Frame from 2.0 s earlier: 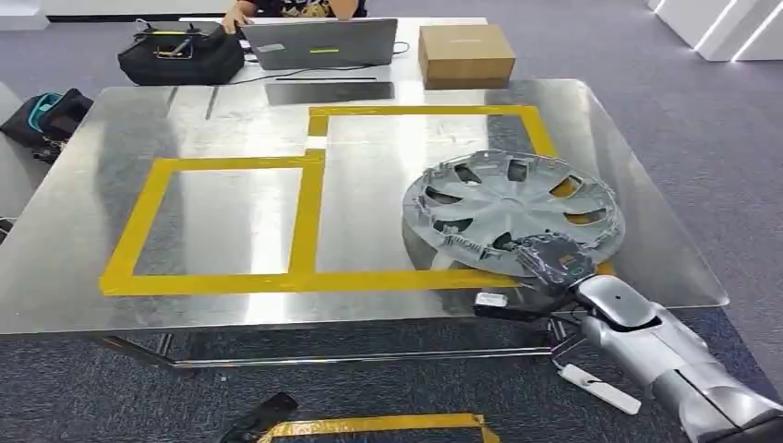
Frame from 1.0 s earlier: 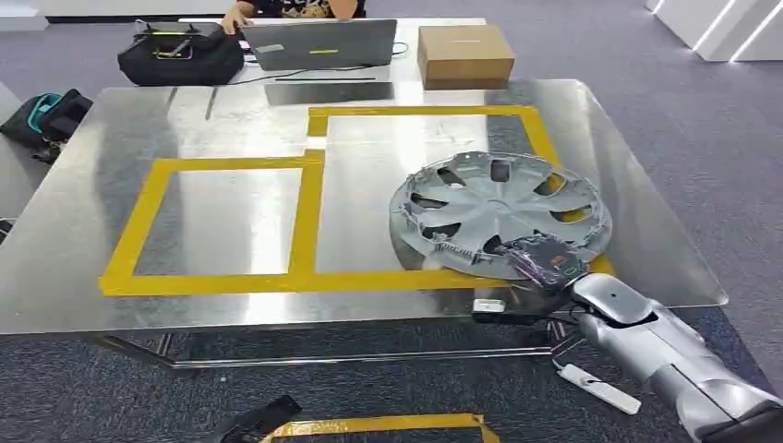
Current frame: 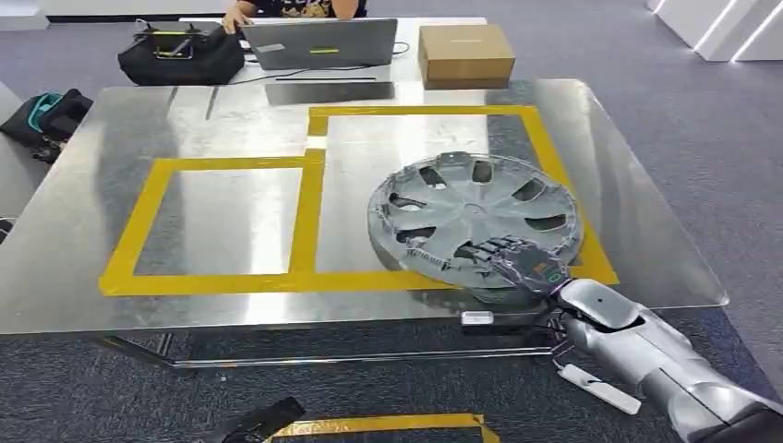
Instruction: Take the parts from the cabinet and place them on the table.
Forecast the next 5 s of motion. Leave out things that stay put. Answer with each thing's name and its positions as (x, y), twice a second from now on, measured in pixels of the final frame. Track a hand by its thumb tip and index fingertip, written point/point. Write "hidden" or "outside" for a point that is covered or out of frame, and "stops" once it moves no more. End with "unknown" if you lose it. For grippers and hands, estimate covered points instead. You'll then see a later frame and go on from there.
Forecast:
grey wheel hubcap: (475, 220) (475, 220) (475, 220) (475, 220) (475, 220) (473, 224) (461, 211) (464, 195) (472, 178) (472, 160) (454, 143)
right robot hand: (471, 291)/(461, 250) (463, 291)/(455, 239) (466, 290)/(472, 227) (488, 308)/(510, 223) (639, 383)/(642, 254) (678, 398)/(674, 257) (664, 383)/(661, 251) (652, 379)/(648, 250) (644, 375)/(637, 249) (640, 369)/(630, 247) (644, 364)/(632, 246)
laptop user's hand: (251, 23)/(234, 33) (251, 23)/(234, 33) (250, 23)/(233, 32) (251, 22)/(234, 32) (250, 23)/(233, 34) (253, 27)/(236, 37) (248, 24)/(230, 34) (259, 17)/(243, 29) (269, 11)/(255, 22) (269, 8)/(260, 14) (254, 7)/(246, 12)

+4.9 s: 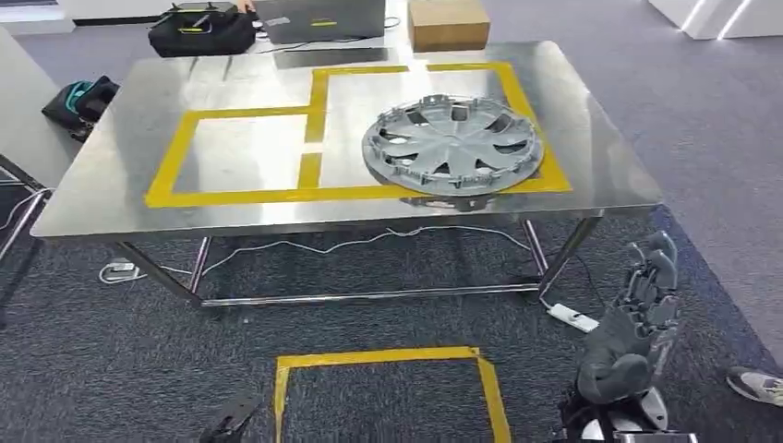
grey wheel hubcap: (453, 146) (460, 134) (457, 125) (439, 119) (421, 113) (361, 113) (302, 114) (248, 117) (189, 126) (120, 141) (76, 154)
right robot hand: (644, 363)/(633, 246) (644, 364)/(629, 247) (650, 366)/(631, 250) (665, 370)/(644, 256) (680, 373)/(656, 262) outside outside outside outside outside outside
laptop user's hand: (254, 7)/(246, 12) outside outside outside outside outside (32, 27)/(20, 32) outside outside outside outside
human hand of operator on the left: outside outside outside outside outside outside (697, 204)/(712, 213) (650, 218)/(664, 224) (595, 215)/(609, 218) (546, 190)/(559, 192) (531, 173)/(542, 175)

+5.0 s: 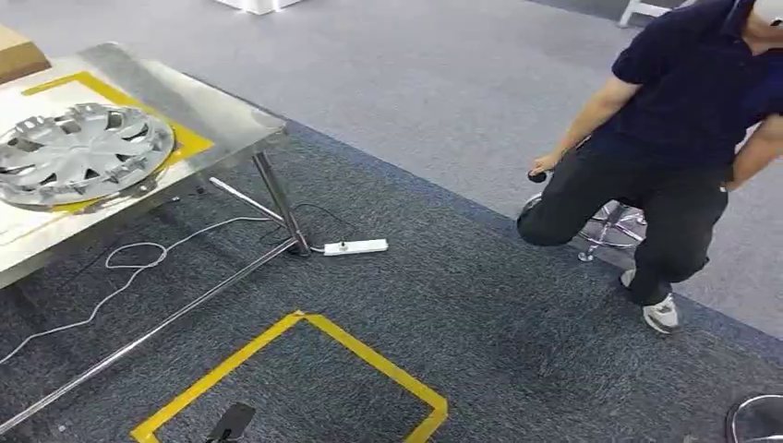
grey wheel hubcap: (76, 154) (17, 171) (10, 182) (3, 192) hidden hidden hidden hidden hidden hidden hidden
human hand of operator on the left: (531, 173)/(542, 175) (492, 175)/(502, 179) (465, 176)/(469, 177) (438, 176)/(436, 175) (403, 176)/(398, 173) (352, 171)/(346, 166) (317, 166)/(312, 162) (277, 172)/(272, 167) (237, 179)/(231, 174) (193, 193)/(185, 186) (151, 205)/(142, 198)

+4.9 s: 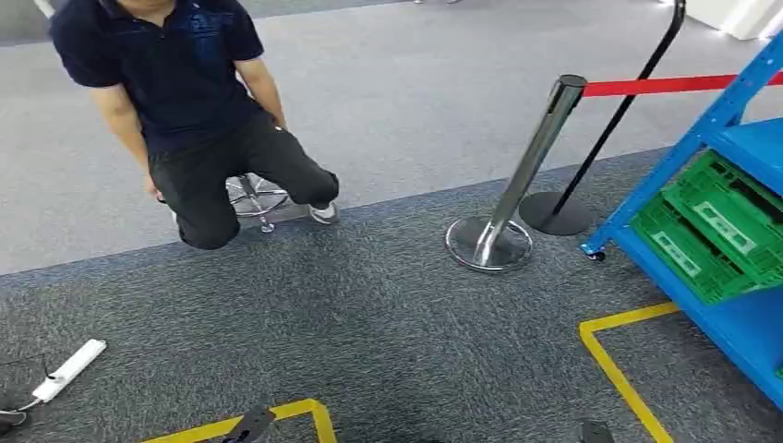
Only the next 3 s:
human hand of operator on the left: (160, 201)/(152, 193) (114, 223)/(104, 217) (64, 239)/(53, 233) (35, 253)/(24, 247) outside outside outside

